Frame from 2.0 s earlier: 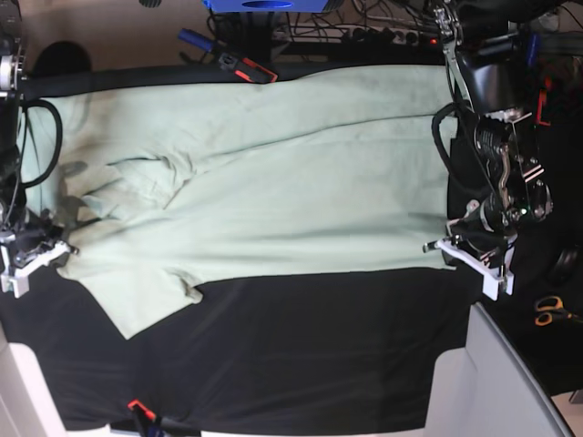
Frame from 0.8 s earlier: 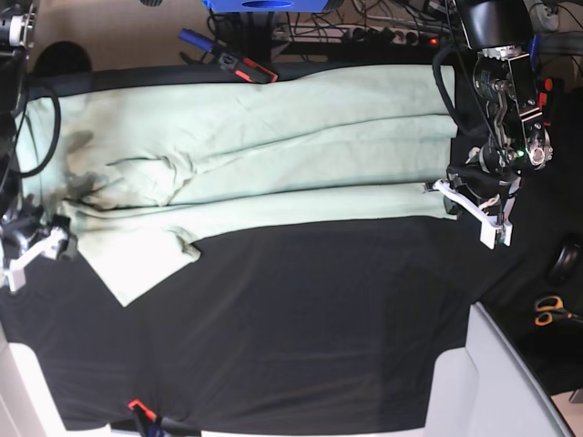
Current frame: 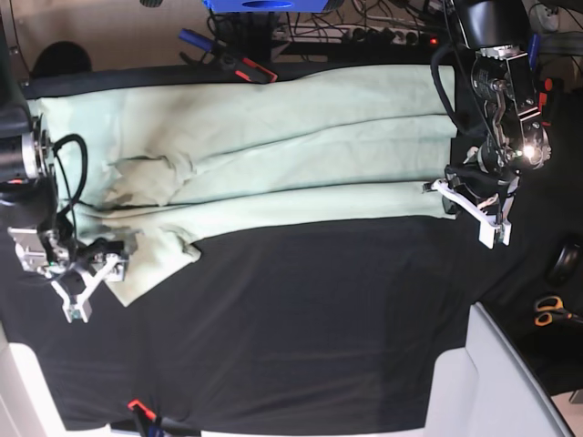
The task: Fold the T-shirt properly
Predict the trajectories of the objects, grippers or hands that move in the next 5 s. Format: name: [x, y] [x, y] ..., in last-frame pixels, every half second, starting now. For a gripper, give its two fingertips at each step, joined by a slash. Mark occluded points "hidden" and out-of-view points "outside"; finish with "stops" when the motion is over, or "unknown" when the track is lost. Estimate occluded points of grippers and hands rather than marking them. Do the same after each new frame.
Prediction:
light green T-shirt: [231, 162] [232, 162] [235, 171] [237, 183] [237, 178] [240, 167] [240, 155] [240, 145] [238, 142] stops
robot's left gripper: [446, 203]/[444, 203] [447, 203]/[445, 203] [448, 220]/[447, 220] [456, 250]/[454, 250] [462, 233]/[460, 234] [464, 219]/[463, 219] [460, 191]/[458, 191] [468, 166]/[466, 166] [455, 151]/[453, 151] [456, 141]/[454, 141] [459, 140]/[457, 140]
robot's right gripper: [123, 269]/[88, 270] [142, 270]/[119, 273] [127, 277]/[126, 278] [100, 325]/[99, 325] [79, 303]/[77, 303] [92, 278]/[91, 278] [87, 244]/[85, 245] [96, 215]/[94, 215] [93, 194]/[91, 194] [86, 181]/[85, 181] [100, 170]/[98, 170]

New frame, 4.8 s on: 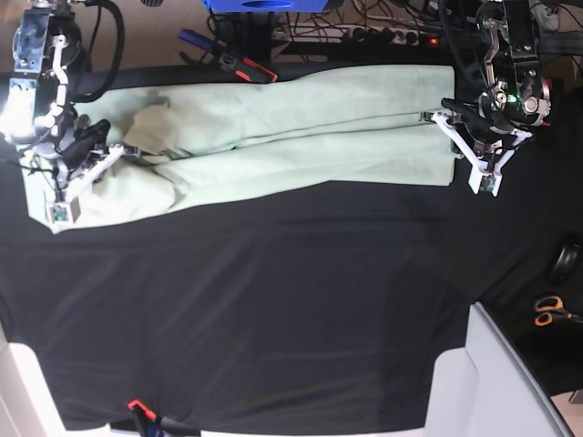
light green T-shirt: [235, 141] [235, 140] [235, 140] [235, 140] [235, 140] [235, 140] [236, 141] [236, 140] [252, 144] [260, 147] [240, 147]
robot's left gripper: [456, 141]/[454, 141] [465, 134]/[463, 133] [478, 135]/[462, 132] [555, 142]/[529, 151] [520, 118]/[490, 135] [479, 99]/[448, 110] [450, 124]/[416, 132] [418, 120]/[412, 122] [436, 141]/[433, 141] [467, 147]/[464, 147] [419, 154]/[415, 154]
robot's right gripper: [101, 173]/[99, 173] [101, 162]/[99, 162] [87, 155]/[68, 150] [54, 166]/[34, 160] [73, 166]/[52, 164] [82, 151]/[63, 150] [88, 147]/[68, 146] stops

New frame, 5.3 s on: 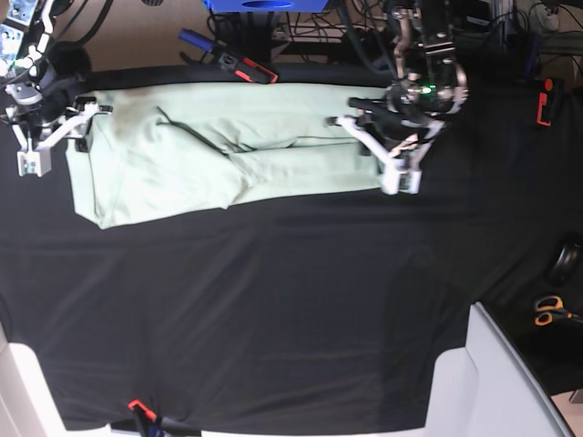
robot's left gripper: [364, 144]/[359, 144] [323, 164]/[319, 163] [295, 153]/[290, 152] [266, 161]/[232, 151] [300, 201]/[266, 188] [487, 171]/[487, 171] [570, 148]/[570, 148] [569, 133]/[569, 133] stops
robot's right gripper: [89, 146]/[70, 145] [89, 146]/[70, 145] [89, 146]/[70, 145] [89, 146]/[70, 145] [111, 143]/[91, 144] [207, 112]/[188, 121] [268, 99]/[243, 110] [281, 93]/[257, 103] [282, 93]/[258, 103] [274, 92]/[270, 93] [260, 91]/[258, 92]

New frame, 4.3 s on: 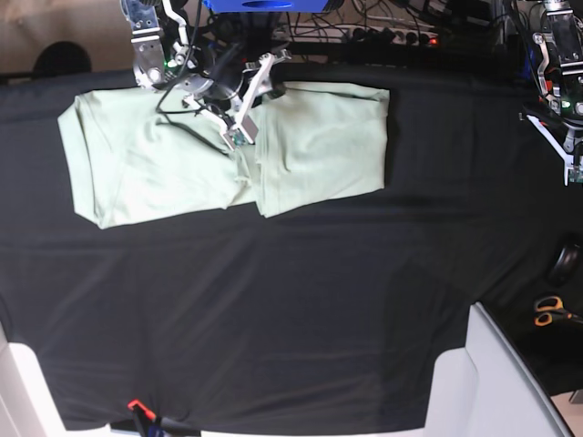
robot's left gripper: [568, 132]/[568, 132] [568, 132]/[568, 132] [568, 132]/[568, 132] [567, 132]/[567, 132] [566, 131]/[566, 131] [559, 125]/[558, 125] stops
robot's right gripper: [280, 87]/[262, 95] [265, 91]/[263, 92] [244, 87]/[242, 88] [247, 83]/[228, 92] [254, 164]/[232, 178] [266, 177]/[247, 191] [268, 185]/[250, 198] [266, 186]/[264, 187] [263, 196]/[261, 197] [233, 192]/[231, 192] [231, 186]/[229, 187]

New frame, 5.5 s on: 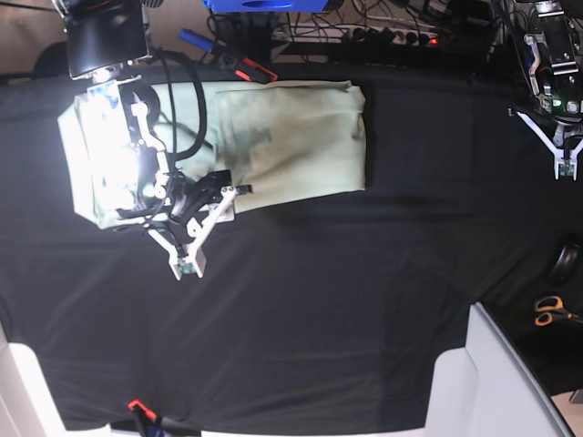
light green T-shirt: [212, 148] [212, 148] [212, 148] [212, 148] [212, 148] [216, 148] [212, 148] [189, 154] [176, 158] [178, 161] [192, 158]
robot's right gripper: [226, 204]/[194, 208] [79, 207]/[44, 200] [64, 178]/[32, 169] [62, 167]/[41, 149] [105, 154]/[81, 143] [127, 149]/[109, 145] [107, 145]/[106, 145] [63, 161]/[62, 161] [57, 180]/[55, 179] [95, 168]/[93, 168] [158, 153]/[156, 152]

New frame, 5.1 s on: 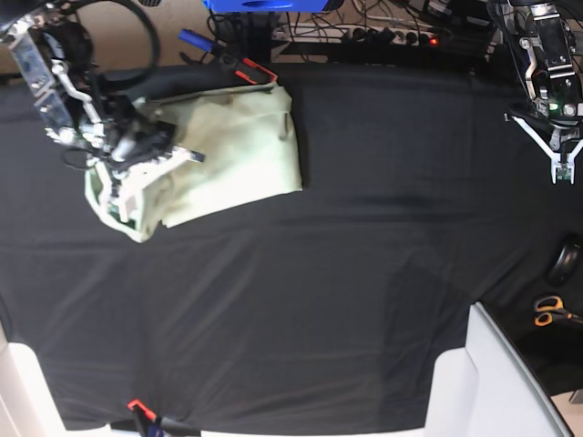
light green T-shirt: [195, 157] [215, 150] [221, 149] [227, 147] [233, 145] [240, 139] stops
robot's left gripper: [552, 128]/[552, 128] [552, 128]/[551, 128] [552, 128]/[551, 128] [551, 127]/[551, 127] [551, 127]/[551, 127] [543, 129]/[543, 129] [433, 167]/[414, 163] [401, 191]/[361, 182] [336, 187]/[300, 178] [320, 181]/[286, 174] [286, 187]/[273, 184]
robot's right gripper: [175, 154]/[173, 153] [248, 129]/[246, 129] [260, 139]/[257, 139] [294, 123]/[292, 124] [323, 126]/[294, 131] [264, 182]/[256, 181] [200, 186]/[200, 186] [163, 189]/[162, 188] [153, 159]/[153, 159] stops

